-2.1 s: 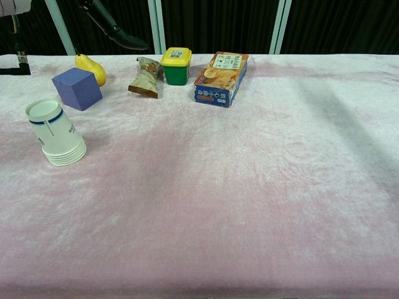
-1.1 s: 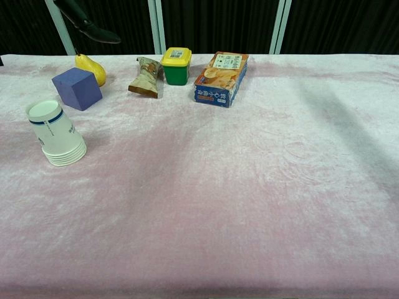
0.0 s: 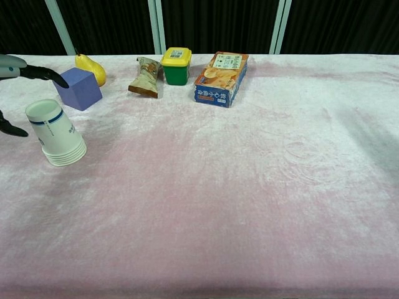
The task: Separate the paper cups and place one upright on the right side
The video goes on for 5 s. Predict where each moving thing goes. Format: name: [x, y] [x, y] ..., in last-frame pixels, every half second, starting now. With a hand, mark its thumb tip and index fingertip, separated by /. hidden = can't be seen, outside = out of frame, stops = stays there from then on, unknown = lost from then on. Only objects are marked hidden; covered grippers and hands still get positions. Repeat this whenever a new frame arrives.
white paper cup stack: [56, 131] [56, 131] [56, 131] [57, 128] [74, 97] [149, 19] [196, 11] [211, 6] [211, 1] [222, 5] [232, 13]
white paper cup stack with bent rim: [58, 136] [58, 136] [58, 136] [60, 133] [79, 102] [161, 23] [207, 13] [223, 7] [223, 2] [235, 5] [245, 12]
left robot hand: [26, 135]/[67, 87] [45, 138]/[80, 103] [44, 137]/[74, 111] [54, 133]/[74, 117] [71, 95]/[85, 82] [139, 2]/[144, 0] [181, 0]/[191, 0] [195, 0]/[204, 0] [193, 0]/[204, 0] [206, 0]/[215, 0] [216, 0]/[225, 0]

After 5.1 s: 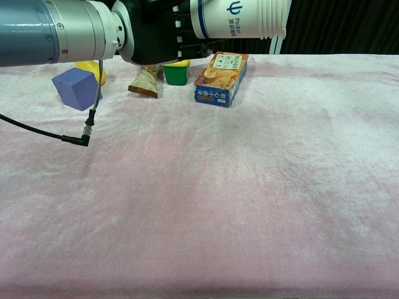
white paper cup stack: [234, 14] [240, 20] [240, 23] [235, 25] [210, 30] [160, 50] [109, 84] [81, 105] [85, 124] [85, 128] [84, 128]
white paper cup stack with bent rim: [247, 14] [254, 19] [257, 23] [269, 22] [295, 24] [326, 56] [338, 120] [337, 152] [335, 160] [332, 159] [320, 153]
left robot hand: [218, 0]/[227, 0] [225, 0]/[232, 3] [226, 0]/[232, 7] [223, 2]/[228, 10] [197, 8]/[203, 15] [149, 35]/[159, 33] [107, 82]/[123, 68] [84, 109]/[97, 92] [86, 128]/[99, 112] [85, 133]/[102, 114] [78, 126]/[102, 90]
right robot hand: outside outside [291, 0]/[282, 0] [297, 0]/[291, 0] [318, 2]/[313, 0] [340, 35]/[341, 27] [342, 102]/[348, 90] [331, 137]/[337, 126] [326, 147]/[332, 135] [327, 147]/[330, 133] [326, 139]/[327, 118]

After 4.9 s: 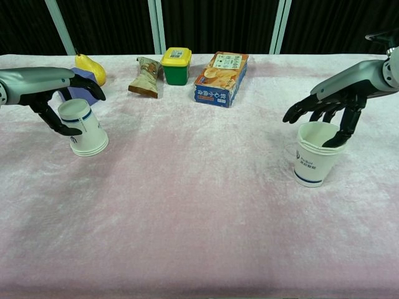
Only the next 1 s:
left robot hand: [80, 133]/[104, 99] [67, 100]/[92, 55] outside
right robot hand: [324, 146]/[324, 124] [338, 112]/[338, 93] outside

